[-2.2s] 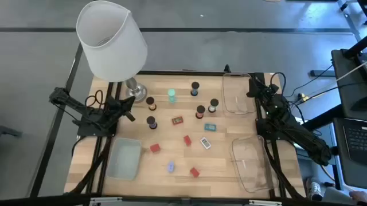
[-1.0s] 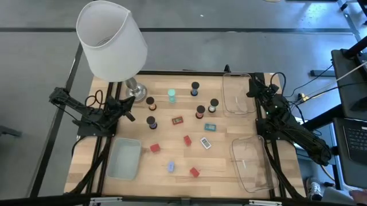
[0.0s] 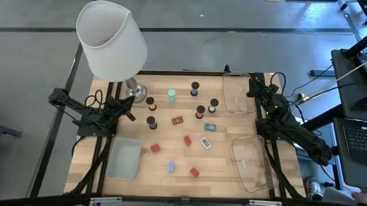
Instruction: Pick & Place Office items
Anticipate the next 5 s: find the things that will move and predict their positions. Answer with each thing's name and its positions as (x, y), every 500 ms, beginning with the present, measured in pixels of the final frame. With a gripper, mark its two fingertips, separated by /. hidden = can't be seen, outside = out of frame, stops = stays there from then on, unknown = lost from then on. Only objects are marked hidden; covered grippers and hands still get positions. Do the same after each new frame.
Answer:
robot's left gripper: (135, 96)/(135, 96) (137, 97)/(137, 97) (145, 116)/(145, 116) (141, 101)/(141, 101) (140, 100)/(140, 100) stops
robot's right gripper: (250, 79)/(255, 79) (253, 78)/(258, 79) (239, 88)/(242, 85) (239, 90)/(241, 85) (240, 86)/(242, 81) (220, 88)/(224, 82) (210, 109)/(211, 95) (209, 110)/(211, 97) (211, 107)/(214, 95) (210, 107)/(212, 100) (213, 103)/(216, 96)

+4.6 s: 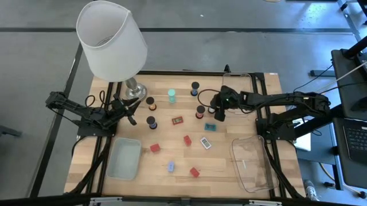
white thread spool: (213, 106) hidden hidden hidden hidden hidden hidden (241, 87) stops
robot's left gripper: (139, 99)/(141, 101) (139, 99)/(141, 101) (139, 98)/(140, 100) (131, 91)/(133, 92) stops
robot's right gripper: (210, 107)/(212, 100) (214, 98)/(218, 92) (228, 75)/(234, 70) (235, 79)/(242, 75) (238, 85)/(244, 82) (238, 84)/(245, 81) (236, 78)/(245, 74) (216, 71)/(224, 67) (197, 93)/(202, 84) (196, 110)/(200, 98) (196, 113)/(200, 101)

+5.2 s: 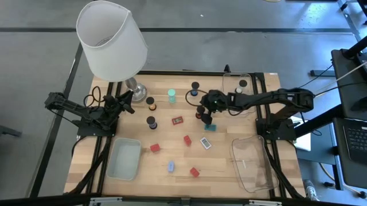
red thread spool: (200, 112) (209, 101) (219, 90) (228, 79) hidden hidden hidden (229, 88) stops
robot's right gripper: (196, 114)/(200, 103) (197, 110)/(200, 102) (199, 97)/(203, 92) (225, 79)/(231, 75) (230, 84)/(237, 82) (229, 85)/(235, 83) (225, 84)/(232, 83) (223, 83)/(234, 81) (211, 76)/(220, 72) (196, 88)/(202, 79) (192, 93)/(197, 81)

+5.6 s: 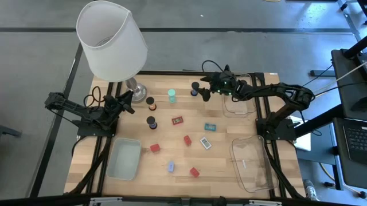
blue thread spool: (195, 89) (195, 89) (195, 89) (194, 90) (193, 90) (194, 90) (194, 90) (194, 90) (194, 90) (210, 81) hidden
robot's right gripper: (194, 88)/(200, 79) (196, 82)/(205, 77) (193, 84)/(203, 80) (189, 84)/(200, 79) (190, 84)/(200, 79) (191, 83)/(201, 77) (187, 90)/(197, 83) (189, 90)/(197, 84) (191, 89)/(196, 85) (207, 79)/(212, 74) (233, 88)/(240, 84)

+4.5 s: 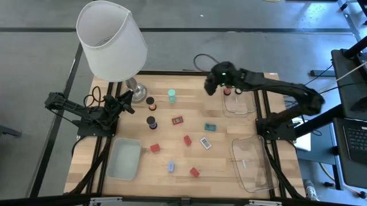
blue thread spool: (210, 81) hidden hidden hidden hidden hidden (241, 95) stops
robot's left gripper: (131, 91)/(133, 92) (131, 91)/(133, 92) (131, 91)/(133, 92) (131, 91)/(133, 92) (131, 91)/(133, 92) (131, 91)/(133, 92) (131, 91)/(133, 92) (132, 92)/(134, 93) (139, 99)/(140, 101) (139, 98)/(140, 99) (137, 96)/(138, 97)
robot's right gripper: (207, 79)/(212, 74) (233, 88)/(240, 84) (236, 95)/(243, 93) (239, 92)/(247, 90) (238, 92)/(245, 91) (237, 92)/(247, 90) (228, 77)/(239, 75) (215, 82)/(224, 75) stops

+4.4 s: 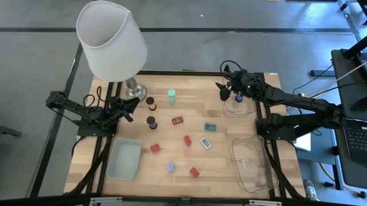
purple thread spool: (152, 122) (152, 122) (152, 122) (152, 122) (152, 122) (153, 122) (154, 121) (153, 121) (153, 121) (157, 115) (166, 105)
robot's left gripper: (139, 98)/(140, 99) (138, 97)/(139, 98) (138, 95)/(140, 98) (147, 102)/(149, 109) (158, 116)/(158, 125) (156, 117)/(157, 125) (156, 114)/(157, 122) (153, 114)/(155, 122) (153, 115)/(155, 122) (156, 110)/(158, 117) (164, 97)/(167, 104)

